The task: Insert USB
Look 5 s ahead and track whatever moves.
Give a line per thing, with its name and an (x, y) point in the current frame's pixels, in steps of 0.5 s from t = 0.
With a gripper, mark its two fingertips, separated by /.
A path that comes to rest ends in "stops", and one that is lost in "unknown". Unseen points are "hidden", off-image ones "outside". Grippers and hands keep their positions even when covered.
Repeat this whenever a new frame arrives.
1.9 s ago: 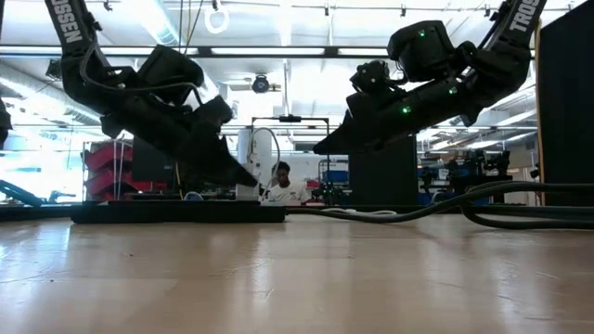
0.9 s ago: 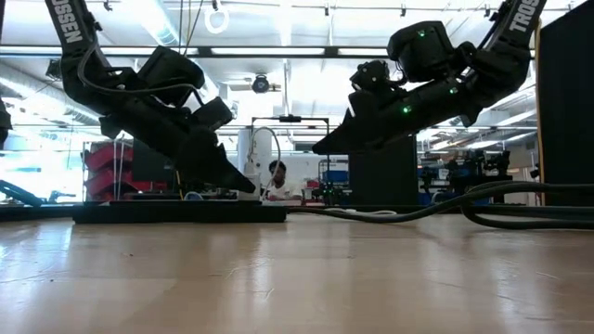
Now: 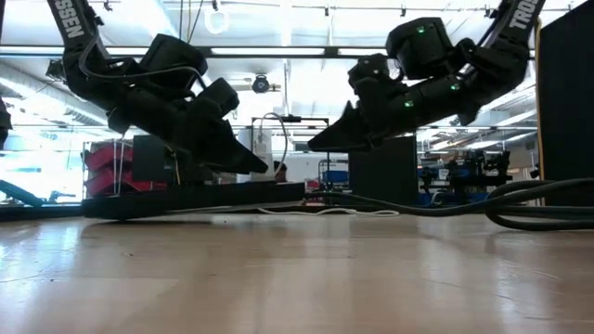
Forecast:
white USB wall charger: (263, 168) (283, 186) (283, 186) (285, 186) (286, 186) (288, 186) (289, 184) (288, 182) (288, 183) (290, 180) (289, 178)
black power strip: (193, 200) (213, 212) (214, 212) (217, 212) (219, 212) (221, 212) (222, 209) stops
white USB cable: (290, 182) (299, 189) stops
robot's left gripper: (267, 173)/(267, 169) (287, 194)/(287, 193) (288, 192)/(288, 191) (291, 187)/(291, 185) (294, 184)/(294, 183) (294, 183)/(295, 182) (296, 178)/(297, 177) (293, 178)/(294, 176) (293, 180)/(294, 179) (296, 174)/(297, 173) (295, 174)/(296, 172)
robot's right gripper: (309, 144)/(311, 147) (286, 178)/(290, 179) (299, 202)/(301, 200) (302, 206)/(305, 204) (304, 209)/(308, 207) (305, 211)/(309, 209) stops

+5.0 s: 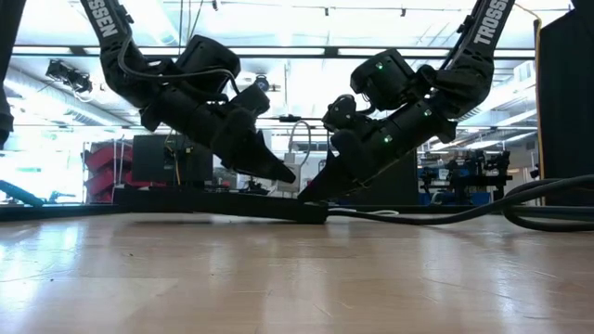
white USB wall charger: (289, 178) (294, 154) (287, 163) (289, 158) (291, 155) (292, 154) (287, 161) (278, 174) (274, 171) (271, 169) (269, 153)
black power strip: (220, 205) (222, 211) (231, 212) stops
white USB cable: (302, 186) (304, 177) (301, 180) (303, 177) (304, 176) (305, 175) (306, 173) (307, 172) (328, 190) (341, 204) (342, 207)
robot's left gripper: (295, 174)/(296, 172) (305, 140)/(305, 136) (289, 171)/(290, 169) (294, 164)/(294, 161) (302, 153)/(301, 149) (298, 159)/(298, 156) (298, 159)/(298, 156) (290, 172)/(290, 170) (277, 170)/(277, 170) (277, 170)/(277, 170) (274, 174)/(273, 174)
robot's right gripper: (308, 213)/(312, 212) (308, 213)/(312, 212) (313, 191)/(317, 192) (291, 140)/(295, 146) (289, 133)/(291, 137) (290, 135)/(290, 135) (287, 125)/(287, 125) (286, 117)/(286, 117) (351, 180)/(351, 180) (379, 206)/(382, 204) (438, 216)/(444, 208)

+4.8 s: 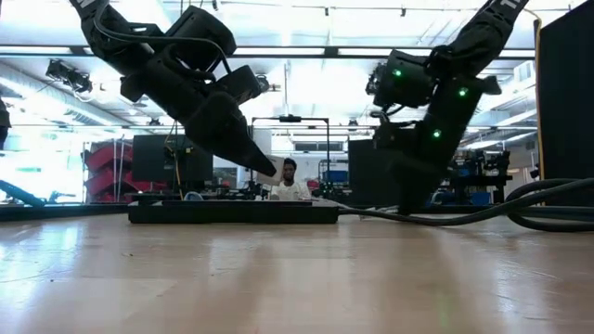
white USB wall charger: (270, 171) (267, 126) (265, 81) (262, 36) (263, 35) (268, 40) (277, 105) (279, 208) (280, 210) (280, 213) (280, 215)
robot's left gripper: (275, 173)/(274, 173) (296, 139)/(294, 138) (267, 29)/(260, 23) (272, 40)/(264, 35) (272, 40)/(264, 34) (273, 48)/(262, 36) (264, 59)/(249, 41) (260, 80)/(252, 66) (260, 82)/(252, 68) (240, 54)/(240, 48) (171, 27)/(171, 27)
robot's right gripper: (400, 217)/(405, 211) (387, 161)/(395, 163) (306, 64)/(300, 90) (267, 15)/(248, 50) (258, 12)/(244, 37) (261, 24)/(250, 42) (273, 90)/(266, 108) (279, 234)/(279, 232) (282, 219)/(279, 217) (304, 72)/(303, 78) (423, 51)/(422, 51)

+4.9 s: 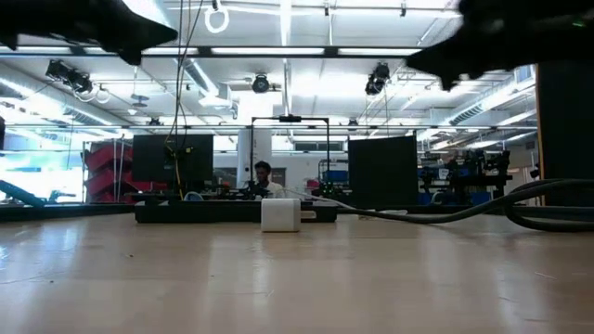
robot's left gripper: (184, 36)/(184, 36) (159, 65)/(159, 65) (152, 68)/(152, 68) (152, 77)/(152, 77) stops
robot's right gripper: (399, 62)/(399, 62) (471, 37)/(471, 37) (468, 63)/(468, 63) (463, 96)/(463, 96) stops

